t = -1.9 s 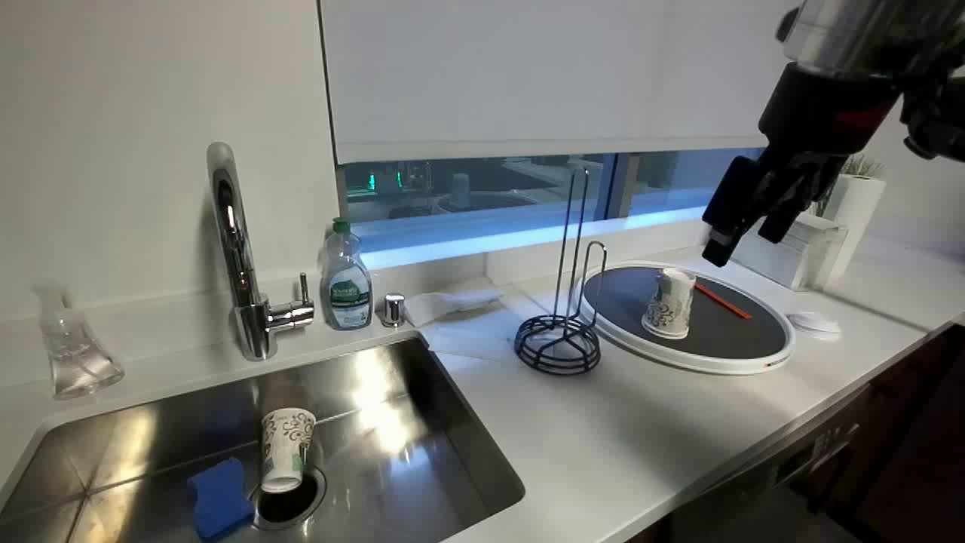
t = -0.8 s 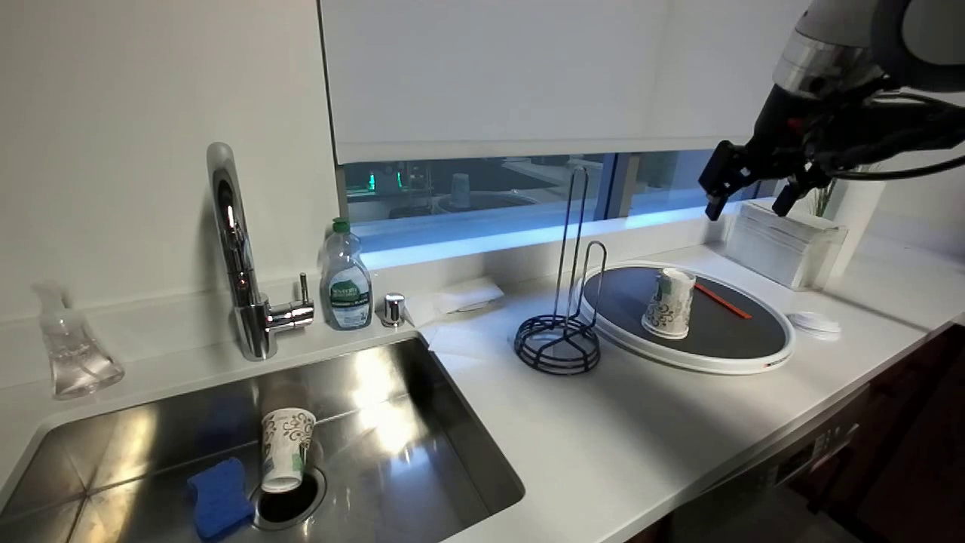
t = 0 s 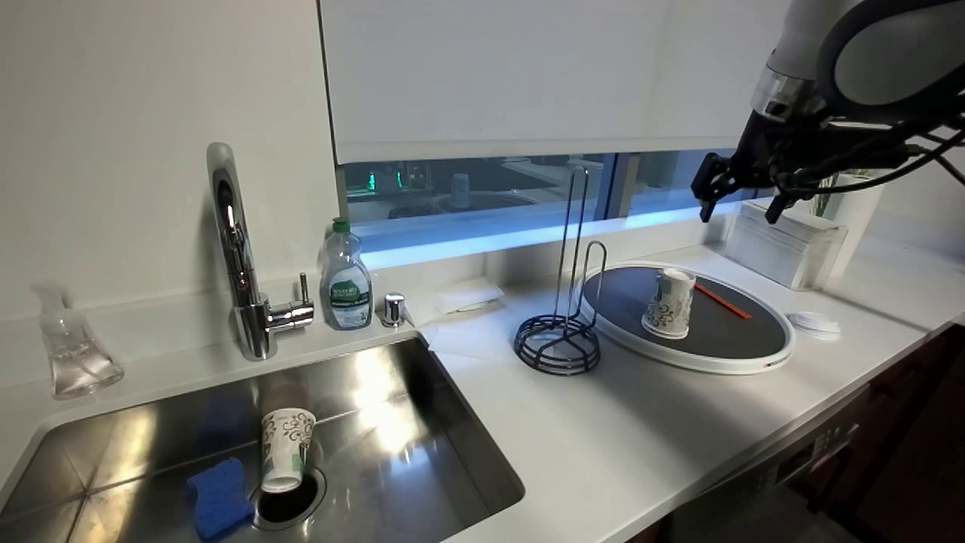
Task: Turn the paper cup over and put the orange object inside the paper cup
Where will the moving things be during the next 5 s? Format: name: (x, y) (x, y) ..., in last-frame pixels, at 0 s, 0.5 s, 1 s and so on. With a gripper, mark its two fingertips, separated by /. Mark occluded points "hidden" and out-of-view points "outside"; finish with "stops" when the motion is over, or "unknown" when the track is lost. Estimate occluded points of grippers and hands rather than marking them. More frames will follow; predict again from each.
gripper: (767, 219)/(706, 219) (768, 229)/(708, 227) (743, 250)/(690, 251) (744, 265)/(692, 267) (731, 282)/(684, 278) (716, 281)/(684, 277) (725, 282)/(676, 273) (724, 286)/(675, 273) (719, 285)/(673, 269) (704, 286)/(676, 275) (690, 276)/(687, 275)

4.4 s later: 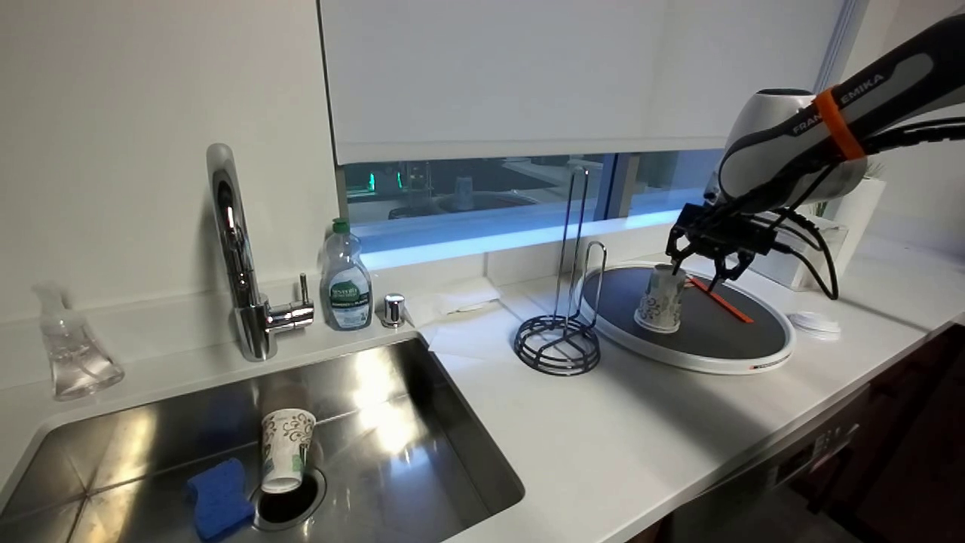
patterned paper cup: (660, 299) (666, 288) (672, 278) (678, 268) (704, 279) (715, 290) (714, 297) (709, 303) (707, 315) stops
gripper: (709, 289)/(675, 276) (691, 279)/(684, 276) (692, 269)/(690, 268) (702, 245)/(701, 245) (718, 249)/(716, 249) (722, 258)/(721, 259) (722, 267)/(715, 271) (730, 259)/(700, 279) (739, 255)/(695, 276) (744, 261)/(695, 271) (756, 269)/(705, 266)

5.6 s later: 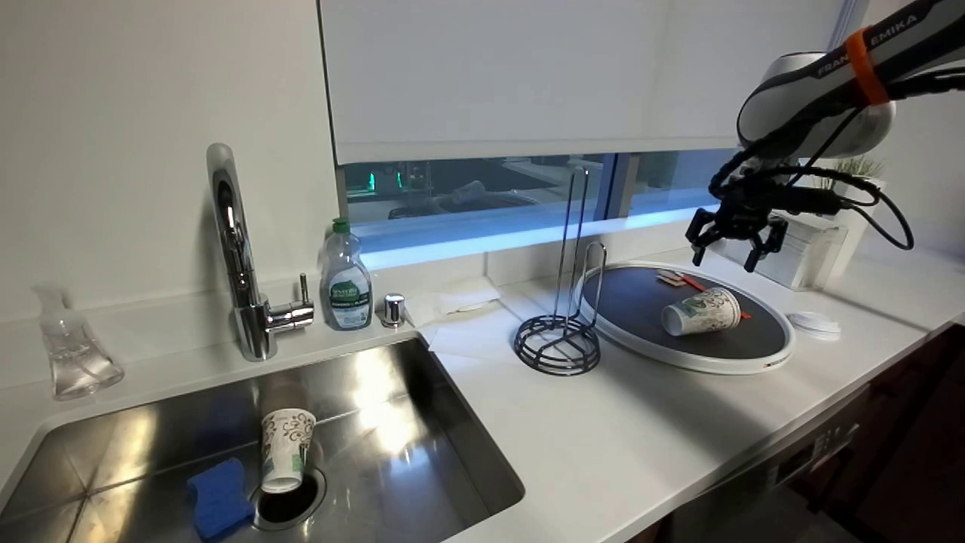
patterned paper cup: (703, 312) (703, 312) (703, 312) (703, 312) (695, 308) (701, 304) (699, 287) (695, 279) (694, 284) stops
orange plastic knife: (713, 296) (713, 296) (713, 296) (713, 296) (712, 294) (704, 292) (687, 287) (676, 284) stops
small wooden blocks: (671, 278) (671, 278) (671, 278) (671, 278) (670, 278) (657, 276) (640, 277) (630, 278) stops
gripper: (747, 270)/(699, 265) (744, 277)/(704, 267) (733, 290)/(697, 280) (723, 297)/(691, 285) (707, 287)/(695, 282) (698, 276)/(696, 275) (695, 256)/(694, 255) (685, 247)/(683, 246) (685, 253)/(683, 253) (698, 254)/(681, 254) (711, 237)/(675, 237)

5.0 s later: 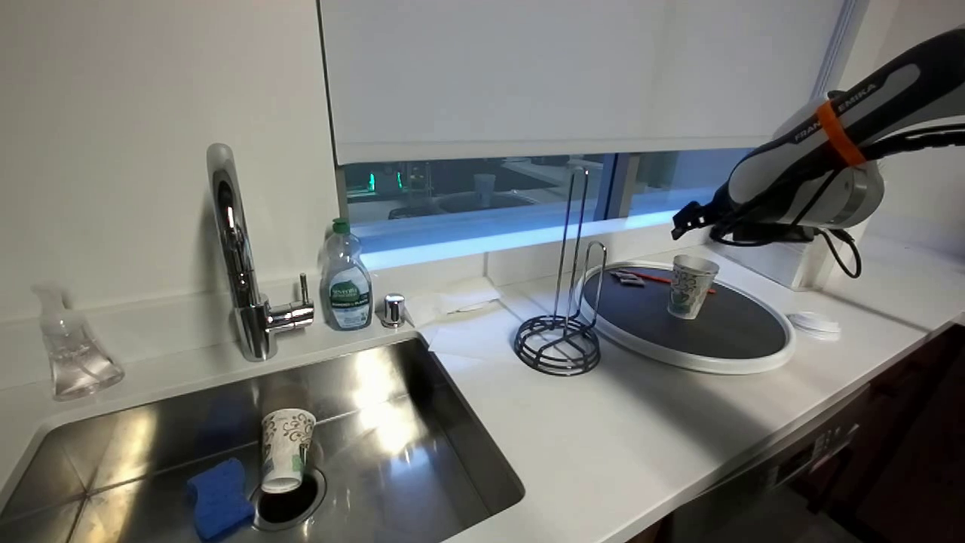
gripper: (711, 237)/(675, 237) (724, 221)/(685, 216) (747, 226)/(704, 215) (743, 232)/(700, 220) (732, 230)/(692, 221) (735, 232)/(699, 227) (725, 227)/(693, 226) (717, 234)/(697, 240) (714, 240)/(699, 249) (714, 248)/(703, 263) (703, 271)/(699, 282)

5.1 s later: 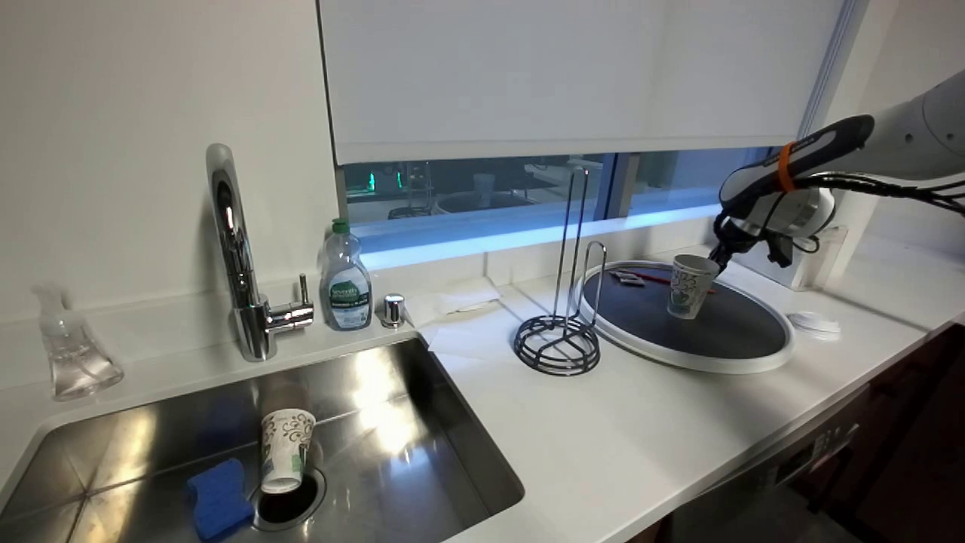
orange plastic knife: (674, 284) (672, 282) (671, 282) (671, 282) (671, 282) (671, 282) (671, 282) (673, 283) (677, 284) (679, 282) (686, 256)
gripper: (702, 275)/(698, 286) (700, 285)/(698, 293) (699, 287)/(699, 288) (699, 283)/(699, 283) (700, 275)/(699, 281) (701, 276)/(696, 291) (695, 283)/(693, 291) (698, 287)/(698, 287) (704, 289)/(704, 289) (712, 288)/(712, 288) (720, 261)/(720, 261)

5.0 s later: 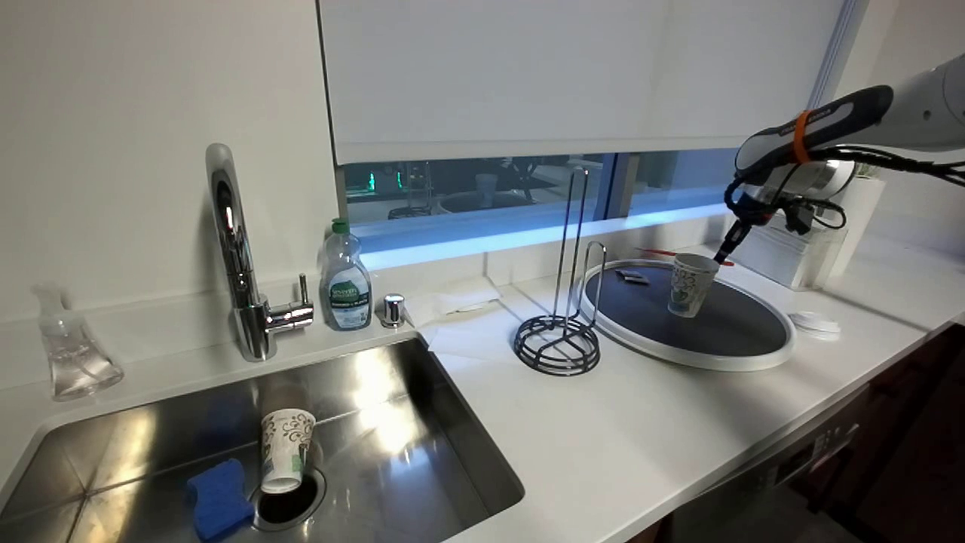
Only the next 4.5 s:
orange plastic knife: (686, 256) (690, 227) (682, 208) (703, 201) (720, 204) (728, 214) (735, 218) (730, 223) (725, 228) (714, 228)
gripper: (720, 261)/(720, 261) (726, 233)/(726, 234) (718, 219)/(718, 219) (739, 209)/(739, 210) (757, 199)/(757, 199) (762, 196)/(762, 196) (767, 194)/(768, 194) (768, 192)/(768, 192) (752, 193)/(753, 193) (738, 191)/(738, 191)

